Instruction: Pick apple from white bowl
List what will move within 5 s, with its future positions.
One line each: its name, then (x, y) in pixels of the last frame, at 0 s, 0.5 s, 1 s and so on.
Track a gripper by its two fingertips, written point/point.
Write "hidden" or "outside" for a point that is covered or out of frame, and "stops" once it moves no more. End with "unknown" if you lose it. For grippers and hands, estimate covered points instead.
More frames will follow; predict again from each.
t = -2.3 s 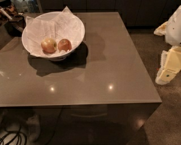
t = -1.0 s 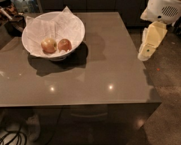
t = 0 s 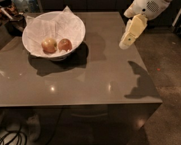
robot gripper: (123, 47)/(125, 14) (114, 43)/(116, 11) (109, 42)/(112, 10) (99, 40)/(101, 10) (93, 40)/(94, 10) (87, 40)/(89, 12) (79, 39)/(83, 13) (77, 40)/(80, 13) (73, 40)/(77, 13) (69, 39)/(73, 13) (64, 39)/(70, 14)

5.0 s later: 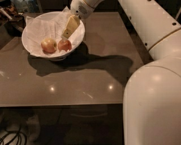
robot gripper: (64, 39)/(70, 14) (64, 40)/(69, 16) (64, 40)/(69, 18) (63, 41)/(68, 19) (62, 44)/(67, 24) (61, 48)/(65, 29) (61, 50)/(64, 33) (61, 51)/(64, 34) (61, 51)/(64, 36) (60, 52)/(63, 38) (61, 53)/(64, 38)

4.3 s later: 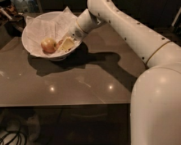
robot gripper: (59, 51)/(63, 38) (61, 52)/(63, 38) (61, 52)/(63, 39) (61, 52)/(63, 40) (61, 52)/(63, 40) (62, 50)/(63, 40) (64, 44)/(63, 39) (64, 40)/(63, 37) (63, 40)/(63, 37) (63, 42)/(64, 34) (64, 48)/(68, 26)

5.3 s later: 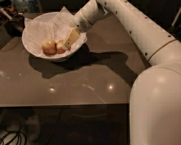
robot gripper: (64, 48)/(70, 24) (64, 48)/(70, 27) (63, 47)/(68, 30) (63, 46)/(66, 33) (63, 44)/(64, 36) (62, 45)/(63, 36) (61, 48)/(65, 31) (60, 51)/(62, 37) (60, 52)/(61, 40) stops

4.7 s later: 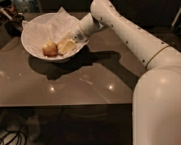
red apple: (64, 47) (64, 48) (66, 48) (67, 47) (68, 47) (68, 47) (67, 47) (68, 47) stops
robot gripper: (60, 53)/(61, 40) (60, 53)/(62, 41) (61, 54)/(63, 41) (63, 54)/(64, 41) (64, 51)/(65, 40) (64, 48)/(65, 39) (64, 42)/(65, 37) (65, 38)/(64, 35) (65, 37)/(64, 35) (65, 38)/(64, 35) (65, 41)/(67, 28)

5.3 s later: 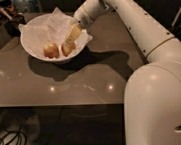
robot gripper: (66, 45)/(70, 22) (66, 45)/(69, 23) (65, 46)/(69, 23) (65, 46)/(70, 24) (65, 47)/(70, 24) (66, 49)/(71, 25) (66, 49)/(71, 27) (67, 49)/(71, 27) (66, 51)/(71, 30) (66, 53)/(70, 34) (65, 54)/(70, 37)

